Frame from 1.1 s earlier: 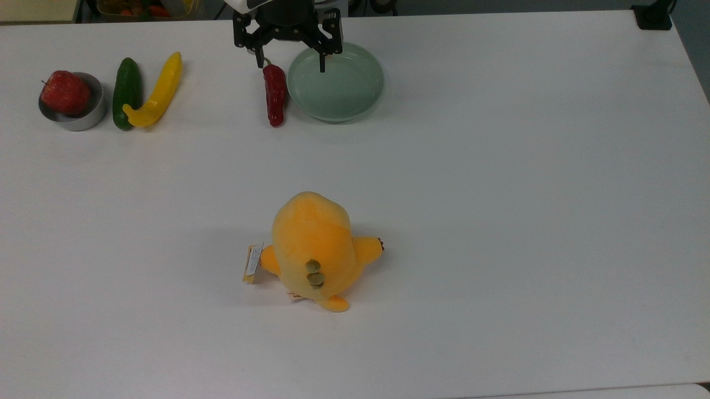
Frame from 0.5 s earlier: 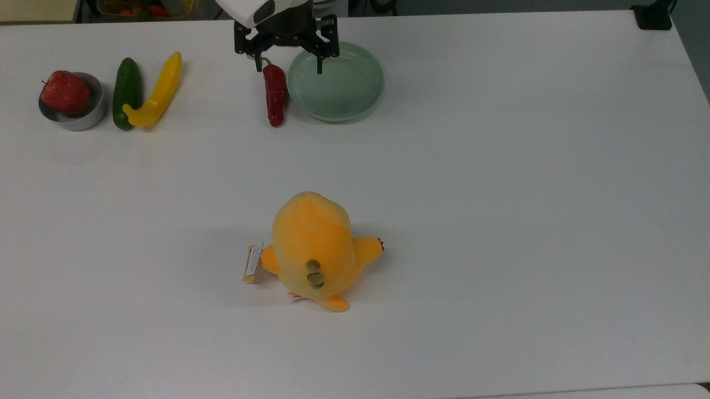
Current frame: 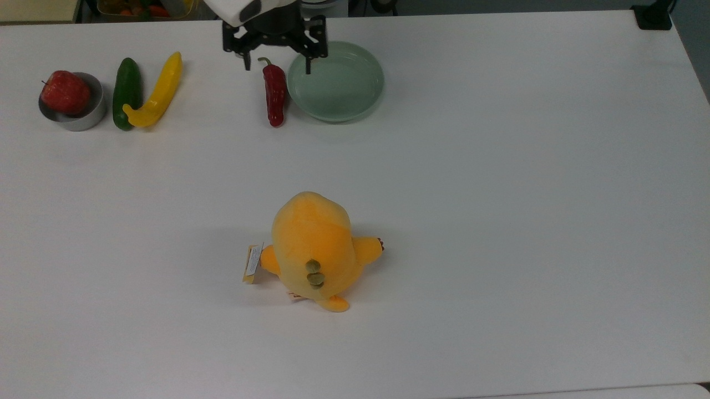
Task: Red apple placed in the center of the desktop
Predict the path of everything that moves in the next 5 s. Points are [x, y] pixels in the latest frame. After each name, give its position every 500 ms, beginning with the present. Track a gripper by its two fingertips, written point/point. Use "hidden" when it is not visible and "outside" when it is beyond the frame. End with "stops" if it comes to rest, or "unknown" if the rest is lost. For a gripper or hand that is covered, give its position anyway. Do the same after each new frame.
gripper: [250, 66]/[305, 70] [169, 54]/[224, 65] [89, 30]/[138, 49] [47, 57]/[99, 69] [32, 68]/[85, 55] [32, 76]/[77, 54] [37, 91]/[79, 68] [41, 99]/[81, 75] [47, 98]/[77, 80] [47, 98]/[76, 81] [41, 90]/[71, 74]

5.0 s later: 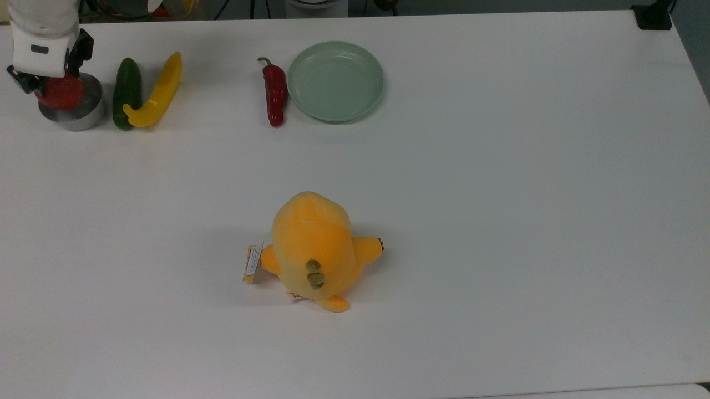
red apple: [60, 89] [76, 79] [139, 107] [214, 126] [267, 139] [288, 150] [292, 153] [285, 148] [284, 138] [282, 143] [283, 144]
gripper: [41, 92]/[71, 75] [54, 80]/[89, 65] [111, 103]/[151, 94] [189, 124]/[226, 118] [253, 137]/[287, 132] [270, 148]/[304, 143] [276, 152]/[310, 148] [270, 151]/[317, 146] [269, 152]/[317, 146] [273, 138]/[325, 135] [289, 78]/[346, 82]

